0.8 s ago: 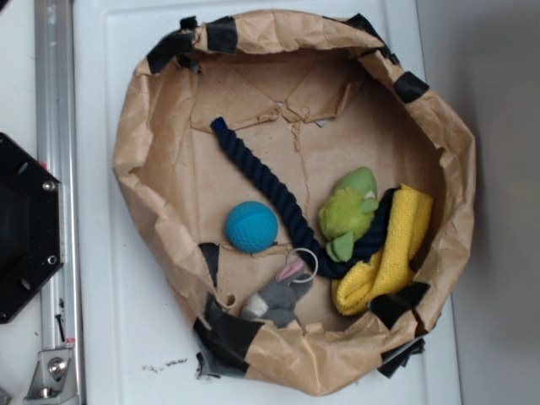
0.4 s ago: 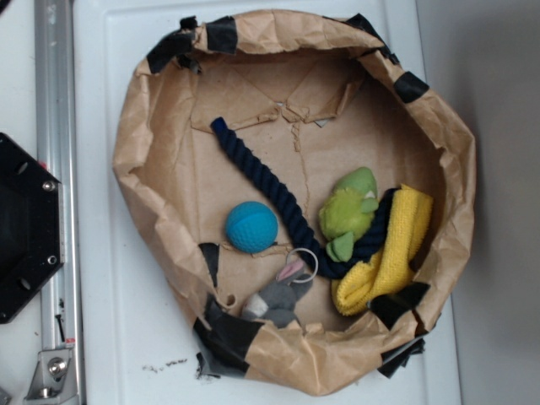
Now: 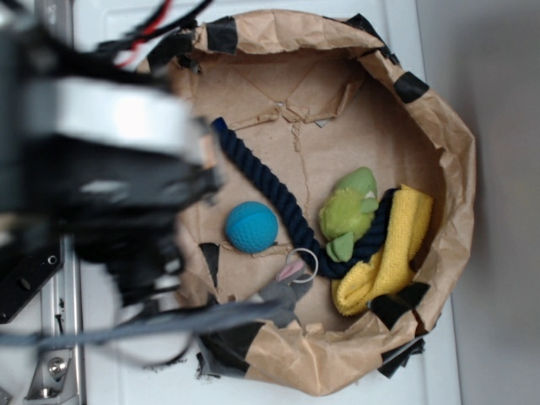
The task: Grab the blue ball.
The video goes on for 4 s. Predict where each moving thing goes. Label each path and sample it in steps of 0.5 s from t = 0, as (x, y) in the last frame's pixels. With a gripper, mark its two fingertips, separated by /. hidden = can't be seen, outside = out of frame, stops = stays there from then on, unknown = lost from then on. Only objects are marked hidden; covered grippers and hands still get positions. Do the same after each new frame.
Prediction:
black robot gripper: (105, 173)/(165, 236) (231, 144)/(301, 202) (238, 189)/(288, 234) (233, 198)/(278, 241) (236, 143)/(285, 189) (242, 108)/(291, 153) (235, 127)/(285, 172) (228, 145)/(278, 191) (229, 156)/(279, 202)

